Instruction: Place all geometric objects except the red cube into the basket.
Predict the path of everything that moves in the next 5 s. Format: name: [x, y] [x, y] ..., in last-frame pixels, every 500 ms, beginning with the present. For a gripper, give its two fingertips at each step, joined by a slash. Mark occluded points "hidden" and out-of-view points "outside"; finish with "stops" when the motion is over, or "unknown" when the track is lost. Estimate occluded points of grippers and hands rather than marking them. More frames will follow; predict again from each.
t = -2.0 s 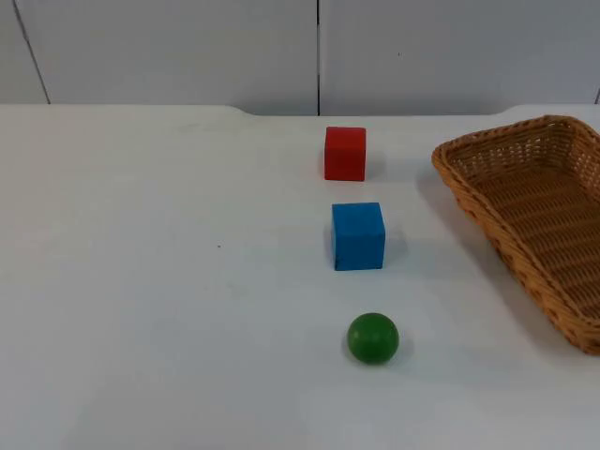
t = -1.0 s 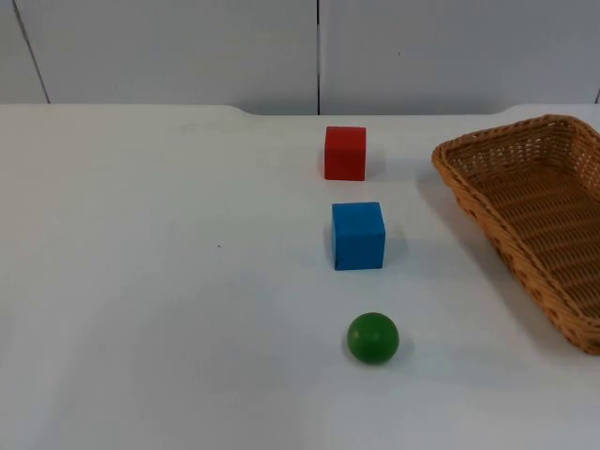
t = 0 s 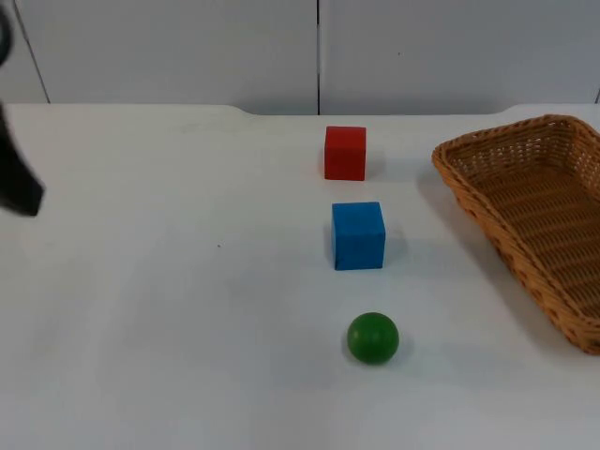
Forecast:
blue cube: [358, 236] [358, 236] [358, 236] [358, 236] [356, 213] [354, 173] [351, 134] [455, 144] [540, 167] [558, 193] [563, 208]
robot's left gripper: outside/[13, 201] [167, 154]/[254, 157] [310, 184]/[393, 187] [321, 234]/[399, 239] [321, 250]/[389, 254] [323, 234]/[365, 240] [344, 140]/[387, 151] [448, 149]/[492, 159] [529, 161]/[572, 177] [551, 182]/[594, 202] [540, 194]/outside

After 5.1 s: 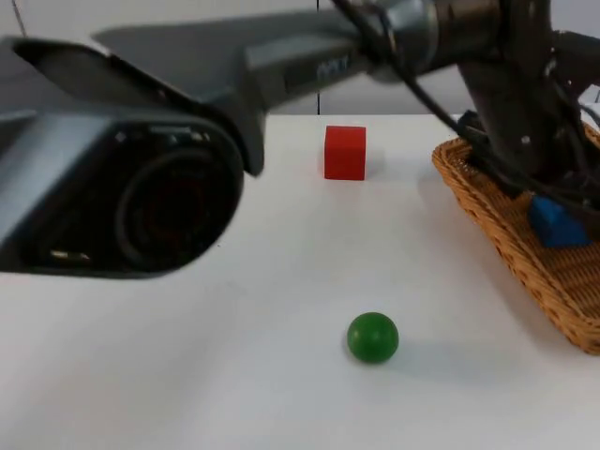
green ball: [373, 338] [373, 338] [373, 338] [373, 338] [373, 338] [373, 338] [373, 338] [373, 338] [373, 338] [374, 322] [403, 234]
robot's left gripper: [530, 197]/[596, 227] [470, 119]/[537, 154] [382, 170]/[444, 205] [173, 200]/[242, 228] outside outside outside outside outside stops
robot's right gripper: outside outside outside outside outside outside outside [471, 284]/[545, 233] [348, 347]/[412, 295] [347, 366]/[396, 325] [362, 226]/[399, 203]

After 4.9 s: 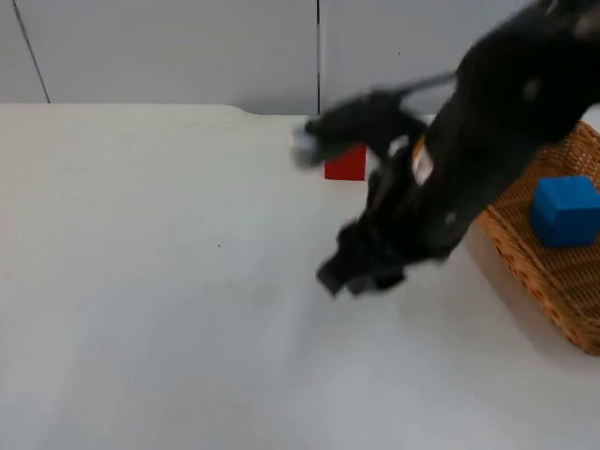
green ball: [378, 258] [504, 138] hidden hidden hidden [598, 285] [598, 298] [598, 307] stops
robot's right gripper: [354, 286]/[387, 262] [458, 124]/[501, 102] outside outside outside [587, 275]/outside outside outside outside outside outside

